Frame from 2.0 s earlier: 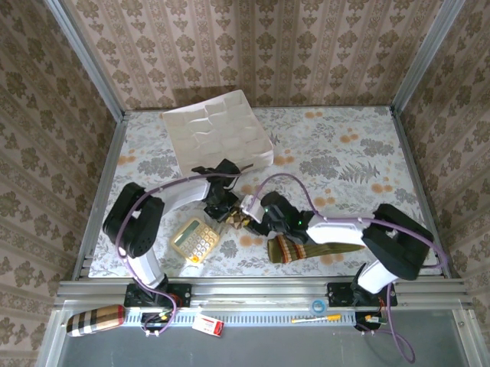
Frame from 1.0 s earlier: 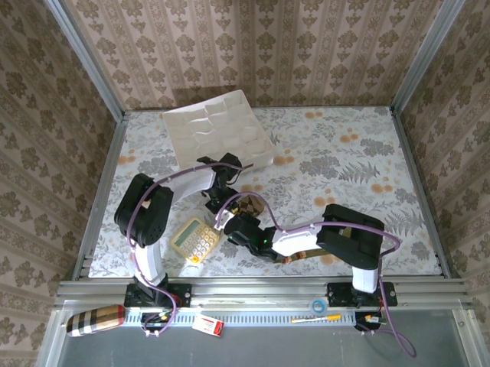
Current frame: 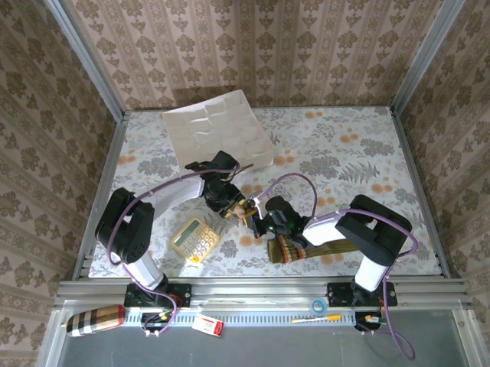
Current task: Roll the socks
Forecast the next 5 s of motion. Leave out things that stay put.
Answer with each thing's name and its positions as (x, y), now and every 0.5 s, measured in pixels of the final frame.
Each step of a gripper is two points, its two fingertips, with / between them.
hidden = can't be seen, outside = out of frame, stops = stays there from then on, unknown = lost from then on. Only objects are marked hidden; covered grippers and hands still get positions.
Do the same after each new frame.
brown argyle sock: (247, 210) (250, 211) (252, 211) (253, 210) (254, 209) (252, 209) (252, 209) (256, 209) (257, 211) (246, 219) (240, 218)
robot's left gripper: (230, 213)/(239, 204) (232, 216)/(242, 207) (240, 217)/(248, 211) (242, 216)/(243, 215) (241, 218)/(242, 217) (239, 217)/(241, 215) (227, 212)/(240, 199) (240, 213)/(251, 203) (250, 215)/(259, 208) (237, 218)/(239, 217) (232, 221)/(234, 219)
robot's right gripper: (248, 219)/(249, 218) (251, 217)/(252, 217) (254, 215)/(254, 215) (253, 232)/(265, 219) (243, 229)/(253, 213) (249, 219)/(249, 219) (257, 219)/(259, 218) (260, 217)/(261, 216) (263, 216)/(264, 216) (250, 228)/(259, 220) (240, 237)/(249, 221)

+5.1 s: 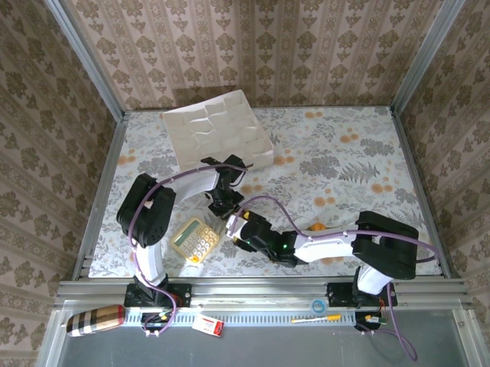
brown argyle sock: (240, 216) (239, 213) (240, 209) (242, 210) (245, 213) (247, 215) (245, 215) (243, 215) (243, 215) (242, 210) (225, 184)
robot's left gripper: (232, 221)/(234, 219) (230, 217)/(232, 215) (220, 207)/(230, 195) (228, 213)/(238, 202) (238, 214)/(247, 203) (245, 210)/(247, 208) (240, 216)/(243, 214) (239, 215)/(242, 213) (239, 215)/(246, 207) (241, 214)/(248, 206) (241, 205)/(243, 202)
robot's right gripper: (238, 233)/(246, 217) (240, 220)/(240, 219) (245, 218)/(246, 217) (250, 216)/(251, 215) (253, 214)/(253, 214) (260, 220)/(267, 217) (247, 232)/(258, 213) (247, 219)/(250, 215) (251, 216)/(253, 215) (252, 215)/(254, 214) (259, 215)/(270, 209)

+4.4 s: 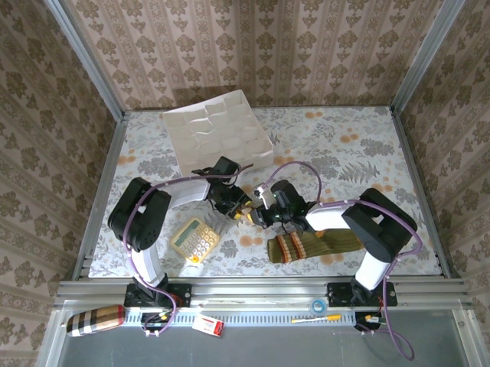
brown argyle sock: (245, 215) (228, 189) (211, 164) (200, 162) (195, 165) (193, 167) stops
green striped sock: (316, 242) (316, 242) (316, 242) (316, 242) (316, 242) (316, 242) (316, 242) (316, 242) (316, 242) (312, 240) (289, 221)
robot's left gripper: (241, 214)/(248, 206) (244, 210)/(246, 208) (212, 157)/(215, 155) (188, 157)/(192, 155) (187, 159)/(190, 157) (189, 163)/(192, 162) (186, 164)/(197, 161) (184, 153)/(196, 149) (281, 187)/(286, 189) (291, 217)/(295, 220) (251, 185)/(257, 185)
robot's right gripper: (252, 215)/(254, 214) (253, 217)/(261, 213) (271, 168)/(284, 162) (274, 160)/(287, 155) (275, 166)/(288, 161) (276, 167)/(289, 162) (276, 170)/(288, 165) (276, 172)/(287, 167) (321, 200)/(332, 205) (319, 219)/(330, 230) (272, 183)/(282, 191)

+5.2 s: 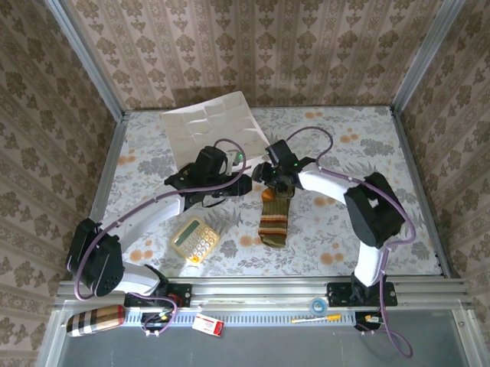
green striped sock: (276, 209) (275, 208) (275, 206) (261, 205) (257, 205) (256, 204) (256, 202) stops
robot's left gripper: (245, 185)/(251, 185) (258, 194)/(264, 194) (274, 206)/(279, 206) (252, 211)/(257, 209) (247, 207)/(254, 205) (242, 218)/(248, 215) (235, 217)/(241, 213) (230, 216)/(235, 213) (232, 221)/(232, 221) (240, 227)/(240, 227) (240, 224)/(240, 224)
robot's right gripper: (257, 176)/(269, 182) (287, 196)/(297, 197) (277, 225)/(288, 219) (260, 254)/(267, 237) (257, 255)/(259, 238) (254, 246)/(254, 240) (251, 241)/(251, 240) (251, 230)/(251, 229) (252, 226)/(252, 226) stops

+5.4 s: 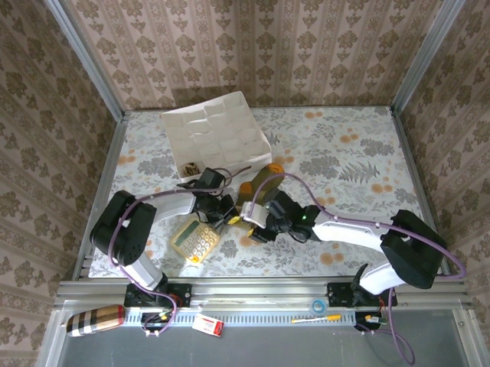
robot's left gripper: (237, 219)/(237, 219) (237, 217)/(237, 217) (225, 209)/(230, 203) (220, 214)/(226, 205) (233, 216)/(239, 207) (238, 218)/(239, 217) (233, 226)/(233, 225) (232, 226)/(233, 225) (230, 225)/(233, 220) (228, 217)/(234, 208) (232, 222)/(238, 213)
robot's right gripper: (250, 232)/(253, 220) (248, 230)/(248, 217) (244, 218)/(245, 217) (246, 217)/(246, 216) (247, 218)/(248, 217) (245, 221)/(245, 221) (249, 233)/(254, 223) (241, 230)/(245, 220) (244, 220)/(244, 220) (246, 216)/(247, 215) (246, 215)/(247, 215)

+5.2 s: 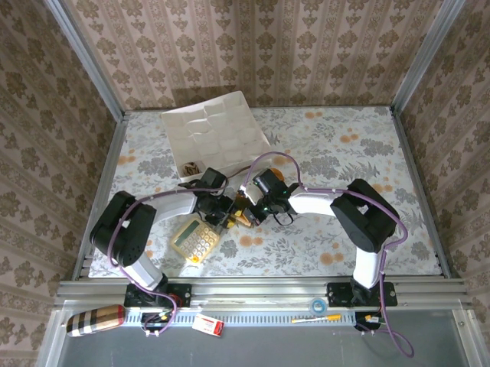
robot's left gripper: (233, 223)/(238, 217) (236, 222)/(237, 220) (236, 222)/(237, 220) (222, 219)/(228, 207) (231, 222)/(238, 211) (236, 218)/(237, 217) (232, 227)/(232, 227) (232, 227)/(232, 227) (224, 220)/(230, 211) (230, 217)/(237, 210) (232, 222)/(239, 213)
robot's right gripper: (247, 215)/(247, 215) (249, 227)/(254, 216) (243, 226)/(245, 218) (243, 221)/(243, 220) (245, 218)/(245, 218) (245, 218)/(245, 218) (244, 240)/(248, 223) (241, 232)/(241, 225) (244, 223)/(244, 222) (247, 221)/(247, 220) (248, 220)/(248, 219)

